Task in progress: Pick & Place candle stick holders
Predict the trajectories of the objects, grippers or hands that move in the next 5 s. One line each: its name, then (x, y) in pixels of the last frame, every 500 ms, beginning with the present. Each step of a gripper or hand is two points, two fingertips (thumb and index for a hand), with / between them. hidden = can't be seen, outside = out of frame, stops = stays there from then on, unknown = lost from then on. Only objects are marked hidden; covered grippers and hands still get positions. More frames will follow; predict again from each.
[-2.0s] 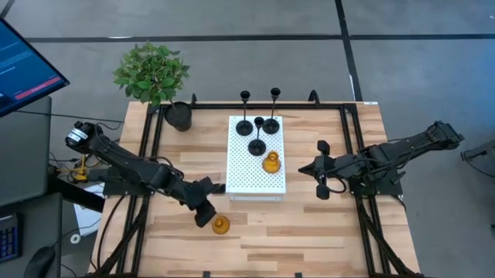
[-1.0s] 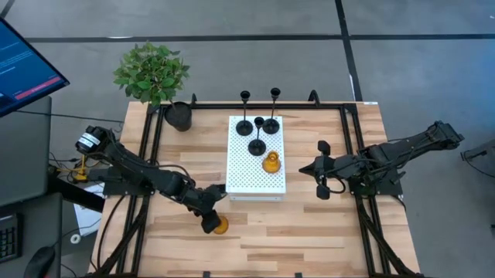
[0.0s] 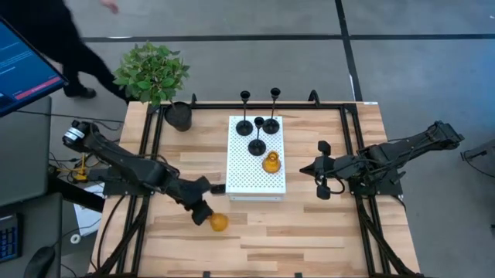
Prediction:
amber glass candlestick holder: (217, 222) (220, 199) (232, 173) (240, 171) (241, 171) (243, 171) (244, 171) (245, 171) (246, 171) (246, 170) (246, 166)
left gripper: (208, 220)/(213, 214) (210, 198)/(214, 192) (223, 171)/(228, 165) (234, 169)/(239, 163) (236, 169)/(241, 163) (238, 169)/(244, 163) (240, 168)/(246, 163) (245, 173)/(248, 168) (250, 177)/(251, 173) (255, 179)/(253, 176) (255, 170)/(254, 167)
passerby's hand: (118, 8)/(116, 13) (192, 42)/(193, 48) (244, 59)/(241, 65) (333, 54)/(330, 61) (384, 117)/(384, 124) (434, 180)/(438, 187) (484, 242)/(491, 250) outside outside outside outside

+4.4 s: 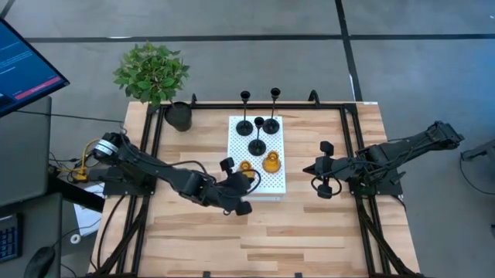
left gripper: (254, 181)/(253, 178) (255, 172)/(254, 169) (249, 172)/(248, 169) (241, 175)/(241, 173) (234, 178)/(234, 176) (215, 160)/(215, 159) (202, 158)/(202, 157) (201, 164)/(201, 162) (202, 170)/(202, 168) stops
right gripper: (302, 169)/(302, 171) (302, 169)/(302, 171) (304, 170)/(304, 172) (305, 171)/(305, 173) (307, 171)/(307, 174) (314, 170)/(314, 173) (315, 168)/(315, 170) (316, 168)/(316, 170) (317, 166)/(317, 168) (331, 171)/(331, 173) (333, 179)/(333, 181)

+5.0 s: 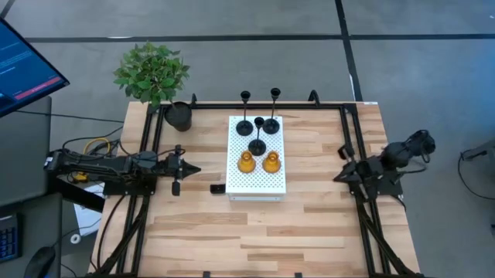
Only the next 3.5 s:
right gripper: (333, 179)/(333, 181) (321, 188)/(322, 191) stops
operator's hand: outside outside outside outside outside (14, 259)/(27, 249) (24, 256)/(34, 249) (24, 256)/(34, 249)

